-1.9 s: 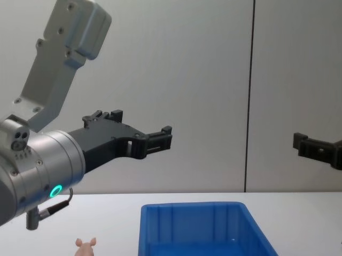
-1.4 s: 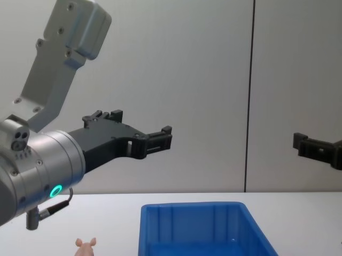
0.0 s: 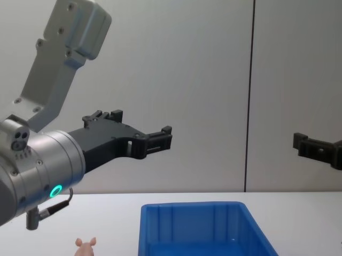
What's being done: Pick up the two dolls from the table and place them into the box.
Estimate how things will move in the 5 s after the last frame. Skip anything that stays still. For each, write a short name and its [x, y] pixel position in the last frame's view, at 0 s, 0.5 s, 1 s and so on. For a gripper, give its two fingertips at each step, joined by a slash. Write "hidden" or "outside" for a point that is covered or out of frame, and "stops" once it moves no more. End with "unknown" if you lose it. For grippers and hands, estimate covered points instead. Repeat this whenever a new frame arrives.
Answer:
brown toy lion: hidden hidden hidden hidden hidden hidden hidden [341, 243] [336, 221] [310, 180] [257, 154]
right gripper: [298, 143]/[341, 133] [323, 157]/[341, 147] outside outside outside outside outside outside [329, 224]/[341, 219] [304, 198]/[318, 193] [250, 172]/[265, 167]

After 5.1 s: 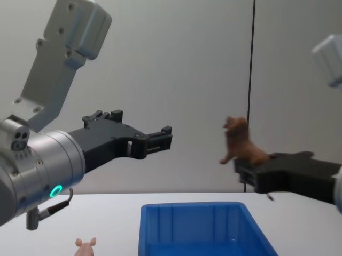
brown toy lion: [245, 149] [201, 160] [188, 205] [181, 239] [184, 246] stops
right gripper: [238, 167]/[253, 162] [196, 177]/[210, 172] [181, 190]/[208, 180] [186, 185]/[225, 174] [230, 173]/[272, 163] [273, 190]/[318, 180] [287, 214]/[333, 204] outside outside outside outside

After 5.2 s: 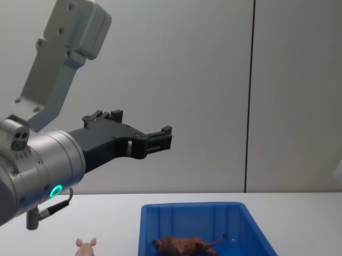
small blue toy figure: hidden hidden hidden [301, 191] [266, 168] [245, 175] hidden hidden hidden hidden hidden
left gripper: [118, 119]/[167, 137] [118, 119]/[167, 137] [118, 119]/[167, 137] [118, 119]/[167, 137] [118, 119]/[167, 137] [118, 119]/[167, 137] [118, 119]/[167, 137] [118, 119]/[167, 137] [118, 119]/[167, 137] [101, 131]/[150, 148] [85, 142]/[133, 159]
right gripper: outside outside outside [286, 203]/[305, 196] [251, 181]/[270, 174] [222, 201]/[244, 193] [197, 233]/[229, 222] [223, 197]/[257, 190] [248, 161]/[286, 157] [276, 152]/[305, 149] [304, 143]/[323, 141]

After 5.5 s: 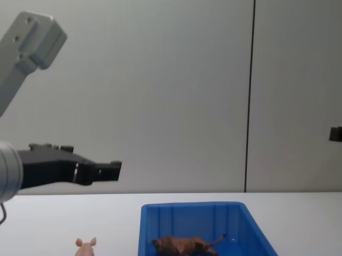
pink toy pig: [85, 251] [85, 251] hidden [85, 251] [85, 251] [85, 251] [84, 251] [80, 250] [85, 209] [112, 167] [149, 169]
left gripper: [68, 154]/[116, 171] [72, 203]/[118, 217] [73, 244]/[115, 252] [71, 255]/[113, 255] [72, 255]/[113, 255] [73, 255]/[112, 255] [80, 255]/[95, 255] [78, 255]/[94, 255] [85, 214]/[100, 218] [113, 171]/[128, 175] [151, 171]/[166, 175]

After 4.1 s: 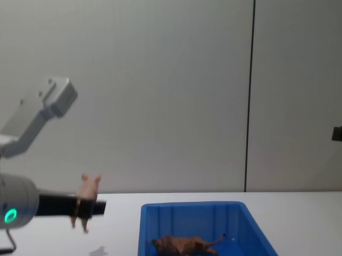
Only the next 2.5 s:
pink toy pig: [86, 199] [119, 159] [156, 171] [199, 206] [231, 247] [233, 248]
left gripper: [87, 204]/[102, 208] [120, 163]/[135, 166] [159, 174]/[173, 178] [185, 181]/[205, 188] [186, 179]/[214, 189] [183, 173]/[211, 182]

